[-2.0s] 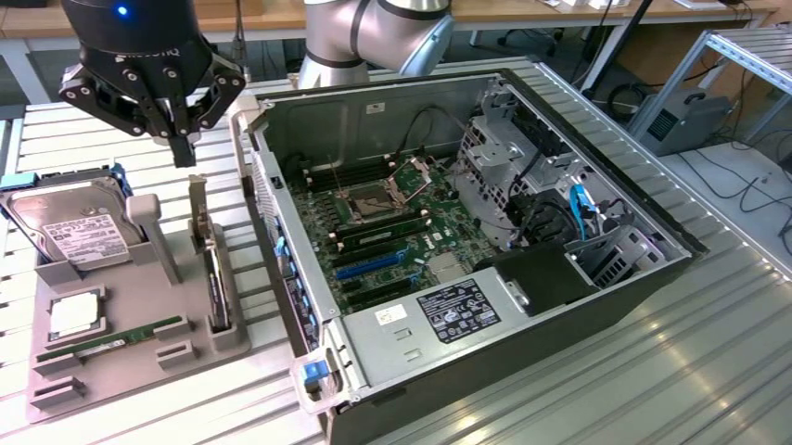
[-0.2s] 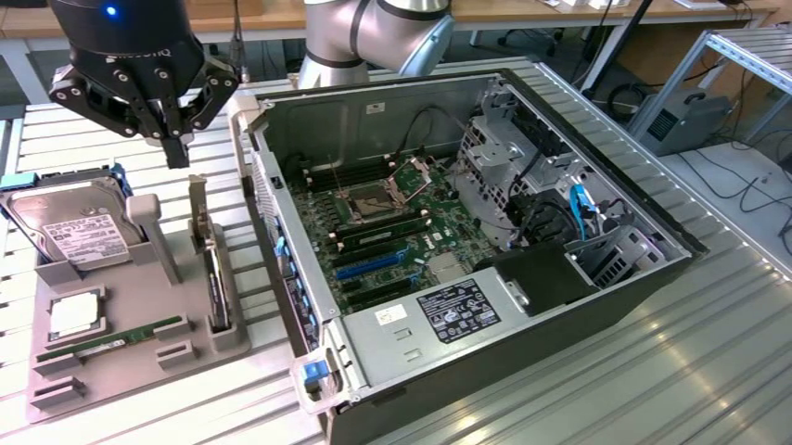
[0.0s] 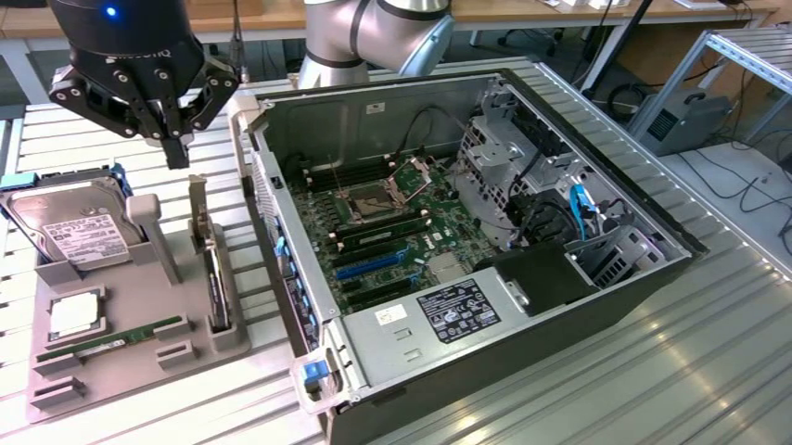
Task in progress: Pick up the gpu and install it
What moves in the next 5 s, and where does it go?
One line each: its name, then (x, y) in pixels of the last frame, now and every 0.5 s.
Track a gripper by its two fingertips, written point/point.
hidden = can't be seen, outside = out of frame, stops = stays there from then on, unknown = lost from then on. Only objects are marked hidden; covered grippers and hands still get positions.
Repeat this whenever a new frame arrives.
gripper: (180, 162)/(180, 162) (181, 164)/(180, 164) (181, 166)/(181, 167) (182, 170)/(181, 170) (183, 173)/(182, 173) (183, 176)/(183, 177) (184, 180)/(183, 180) (185, 184)/(184, 184) (186, 188)/(185, 188) (186, 191)/(186, 191) (187, 195)/(186, 195)

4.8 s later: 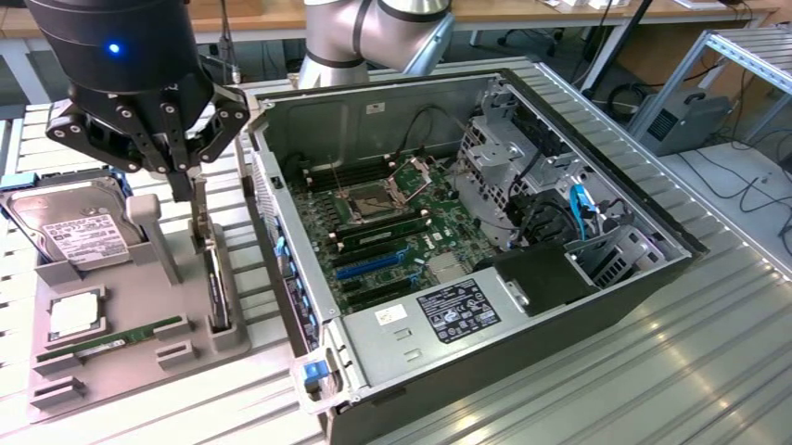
gripper: (187, 193)/(186, 193) (188, 197)/(187, 197) (188, 201)/(188, 201) (189, 205)/(188, 205) (190, 209)/(189, 209) (191, 214)/(190, 214) (192, 219)/(191, 219) (193, 225)/(192, 225) stops

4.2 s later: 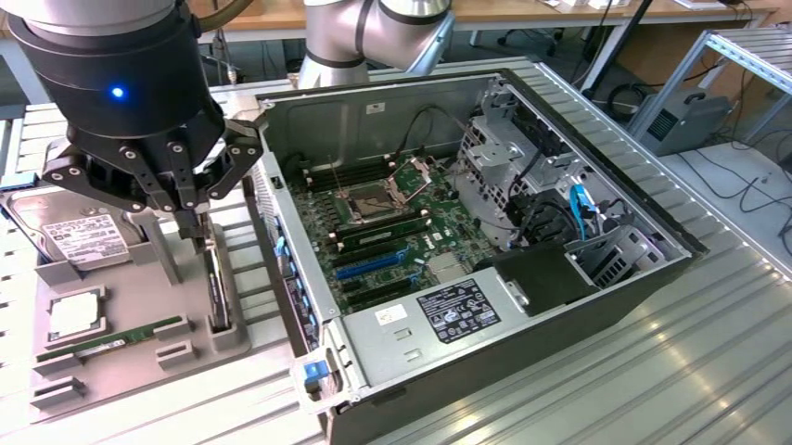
gripper: (194, 229)/(193, 230) (194, 229)/(193, 230) (194, 229)/(193, 230) (215, 225)/(172, 233) (216, 230)/(173, 238) (217, 232)/(174, 240) (217, 234)/(175, 241) stops

